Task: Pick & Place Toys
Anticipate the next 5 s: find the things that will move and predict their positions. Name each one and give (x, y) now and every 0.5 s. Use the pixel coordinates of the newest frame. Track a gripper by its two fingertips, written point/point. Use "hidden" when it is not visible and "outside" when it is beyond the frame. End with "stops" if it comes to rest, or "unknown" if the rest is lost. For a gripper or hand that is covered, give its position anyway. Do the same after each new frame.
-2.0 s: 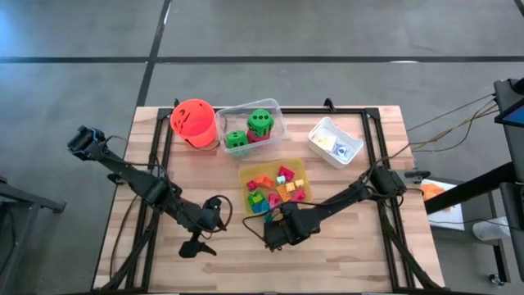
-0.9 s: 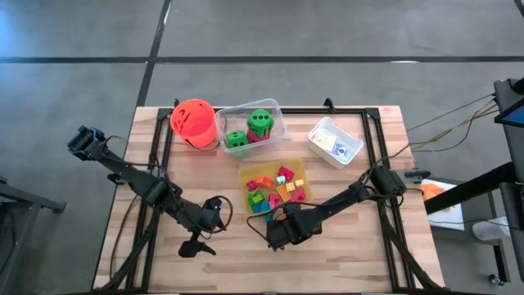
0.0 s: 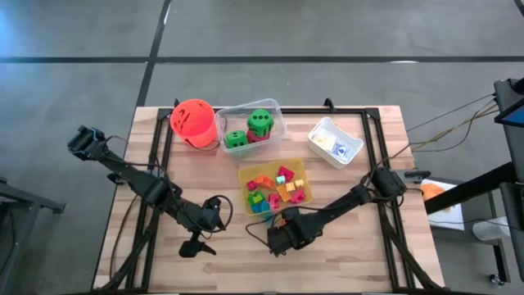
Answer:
long orange block: (281, 221) hidden hidden hidden hidden (285, 173) (286, 174) (286, 175) (286, 175) (286, 175) hidden
robot's left gripper: (225, 231)/(216, 254) (225, 231)/(216, 254) (228, 224)/(223, 246) (234, 219)/(233, 241) (234, 219)/(234, 239) (234, 219)/(234, 239) (234, 219)/(234, 239) (234, 219)/(234, 239) (234, 219)/(234, 239) (234, 219)/(234, 239) (233, 223)/(232, 243)
robot's right gripper: (288, 233)/(295, 232) (288, 236)/(295, 234) (281, 193)/(288, 190) (281, 165)/(287, 161) (288, 166)/(293, 162) (286, 179)/(291, 175) (285, 179)/(290, 175) (285, 180)/(290, 175) (285, 180)/(290, 176) (282, 183)/(292, 174) (280, 183)/(293, 176)

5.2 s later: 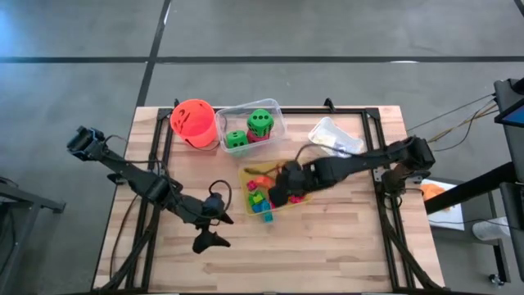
robot's left gripper: (233, 224)/(229, 245) (227, 229)/(214, 251) (217, 235)/(200, 256) (218, 236)/(202, 256) (219, 238)/(203, 258) stops
robot's right gripper: (277, 194)/(291, 188) (268, 219)/(284, 216) (260, 223)/(276, 220) (262, 218)/(277, 215) (264, 219)/(271, 217) (266, 224)/(272, 222) (269, 198)/(276, 195) (271, 185)/(276, 181) (272, 196)/(277, 192) stops

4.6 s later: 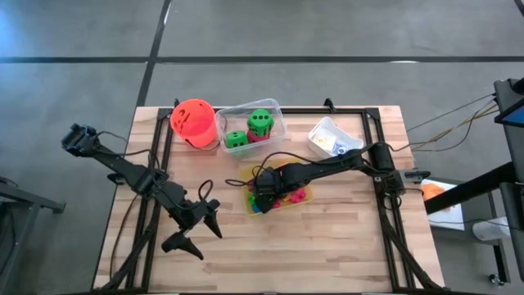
robot's left gripper: (221, 240)/(203, 259) (221, 240)/(203, 259) (222, 239)/(204, 259) (228, 227)/(209, 248) (229, 183)/(214, 206) (225, 170)/(212, 194) (220, 174)/(205, 195) (220, 172)/(209, 192) (221, 177)/(210, 196) (219, 184)/(207, 203) (207, 195)/(190, 212)
robot's right gripper: (271, 197)/(277, 192) (268, 198)/(278, 190) (269, 189)/(280, 181) (275, 183)/(279, 179) (292, 162)/(293, 160) (323, 144)/(324, 142) (330, 160)/(330, 158) (334, 168)/(333, 166) (340, 170)/(339, 168) (335, 177)/(334, 175) (334, 178)/(333, 176)

